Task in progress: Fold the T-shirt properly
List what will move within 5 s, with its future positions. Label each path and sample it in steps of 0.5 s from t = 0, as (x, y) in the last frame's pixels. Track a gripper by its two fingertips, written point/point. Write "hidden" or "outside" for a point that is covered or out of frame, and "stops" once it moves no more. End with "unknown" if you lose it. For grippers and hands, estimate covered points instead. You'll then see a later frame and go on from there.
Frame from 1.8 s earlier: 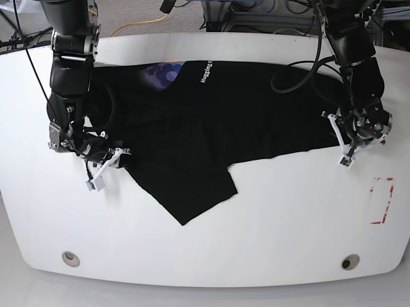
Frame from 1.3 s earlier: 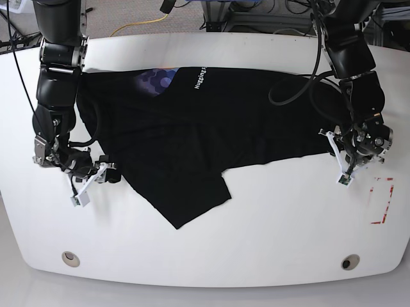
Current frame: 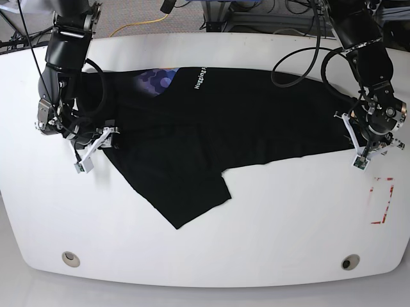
black T-shirt: (202, 127) (202, 127) (202, 128) (202, 129) (202, 129) (202, 129) (204, 130) (202, 135) (201, 140) (213, 180) (228, 214)
robot's left gripper: (366, 151)/(354, 145) (366, 151)/(354, 145) (384, 142)/(363, 139) (365, 140)/(342, 138) (359, 142)/(337, 141) (350, 142)/(337, 142) (346, 143)/(345, 142) (358, 151)/(357, 151) (361, 149)/(360, 149) (358, 190)/(357, 189) (384, 251)/(383, 251)
robot's right gripper: (123, 146)/(108, 146) (116, 144)/(115, 144) (115, 151)/(114, 151) (116, 148)/(114, 149) (117, 148)/(116, 149) (120, 148)/(119, 148) (120, 147)/(119, 148) (120, 149)/(119, 149) (113, 157)/(112, 157) (96, 203)/(95, 203) (70, 250)/(69, 250)

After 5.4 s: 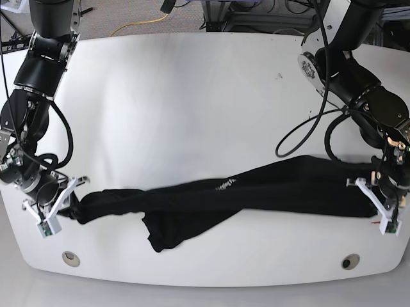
black T-shirt: (243, 197) (229, 172) (222, 149) (225, 137) stops
robot's left gripper: (378, 215)/(377, 215) (362, 149)/(361, 148) (360, 105)/(359, 105) (365, 101)/(351, 95) (359, 138)/(345, 133) (353, 127)/(340, 124) (350, 124)/(337, 121) (339, 125)/(337, 125) (338, 135)/(337, 135) (348, 138)/(338, 135) (357, 143)/(341, 141)
robot's right gripper: (77, 221)/(76, 221) (83, 157)/(82, 157) (89, 119)/(88, 120) (98, 102)/(97, 102) (99, 105)/(98, 105) (102, 106)/(101, 107) (103, 106)/(102, 107) (102, 107)/(101, 107) stops

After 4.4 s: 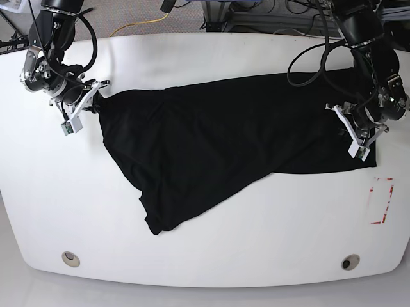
robot's left gripper: (339, 135)/(337, 135) (356, 144)/(339, 142) (350, 142)/(334, 138) (342, 136)/(330, 133) (343, 141)/(342, 141) (343, 131)/(342, 131) (323, 106)/(323, 106) (313, 99)/(313, 98) (312, 99)/(305, 95) (317, 98)/(310, 94) (318, 100)/(304, 90)

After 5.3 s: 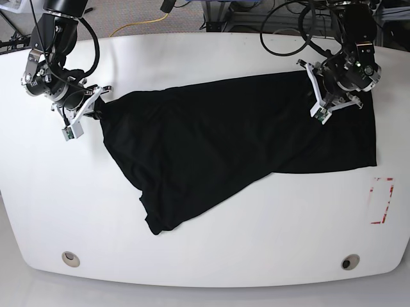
black T-shirt: (225, 136) (225, 136) (238, 162) (250, 187) (255, 219) (226, 249) (211, 245) (213, 212) (217, 169) (237, 141) (242, 135)
robot's left gripper: (316, 103)/(307, 97) (317, 103)/(316, 102) (335, 142)/(334, 142) (357, 205)/(356, 205) (384, 265)/(383, 265) outside (388, 305)/(387, 305) (358, 228)/(357, 227) (365, 144)/(364, 144) (387, 100)/(387, 100) (386, 96)/(386, 95)
robot's right gripper: (105, 117)/(104, 117) (104, 119)/(103, 120) (92, 158)/(91, 158) (73, 208)/(72, 208) (52, 271)/(51, 271) outside (13, 278)/(12, 279) (24, 204)/(23, 205) (53, 131)/(52, 132) (82, 85)/(81, 85) (89, 80)/(88, 80)

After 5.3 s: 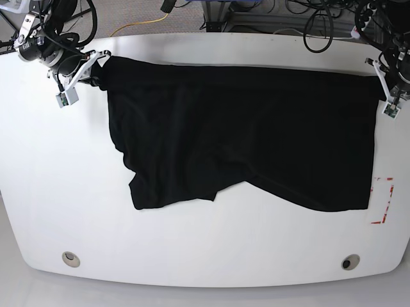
black T-shirt: (246, 131) (260, 117) (260, 117) (260, 117) (258, 117) (257, 117) (253, 117) (238, 121) (222, 134) (215, 178) (221, 230)
robot's left gripper: (391, 98)/(390, 98) (400, 92)/(400, 91) (399, 92)/(399, 91) (399, 92)/(399, 91) (398, 94)/(397, 94) (398, 94)/(397, 94) (397, 95)/(397, 94) (366, 109)/(365, 109) (334, 158)/(334, 158) (332, 233)/(331, 232) (378, 292)/(377, 292)
robot's right gripper: (103, 85)/(102, 85) (116, 82)/(96, 82) (146, 84)/(132, 83) (153, 94)/(139, 91) (129, 88)/(115, 84) (145, 94)/(132, 90) (140, 91)/(140, 91) (95, 89)/(94, 89) (78, 141)/(78, 141) (71, 202)/(71, 202) (59, 274)/(59, 274)

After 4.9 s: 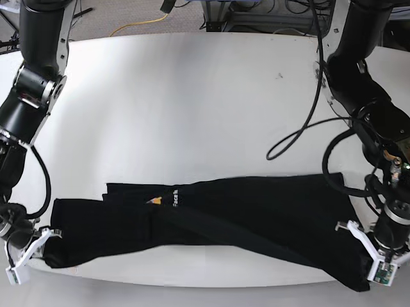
black T-shirt: (224, 221) (214, 244) (209, 226) (199, 170) (216, 138) (222, 126) (226, 147) (239, 188) (240, 237) (242, 263) (252, 269)
robot's left gripper: (363, 280)/(362, 280) outside (388, 280)/(387, 280) (373, 189)/(372, 189) (386, 112)/(385, 112) (375, 137)/(375, 136) (344, 167)/(343, 166) (350, 228)/(349, 227) (402, 297)/(401, 297) outside outside
robot's right gripper: (63, 259)/(62, 259) outside (45, 236)/(45, 237) (63, 155)/(62, 155) (82, 86)/(82, 86) (82, 95)/(82, 95) (84, 144)/(84, 144) (79, 211)/(79, 211) (76, 282)/(76, 282) outside outside

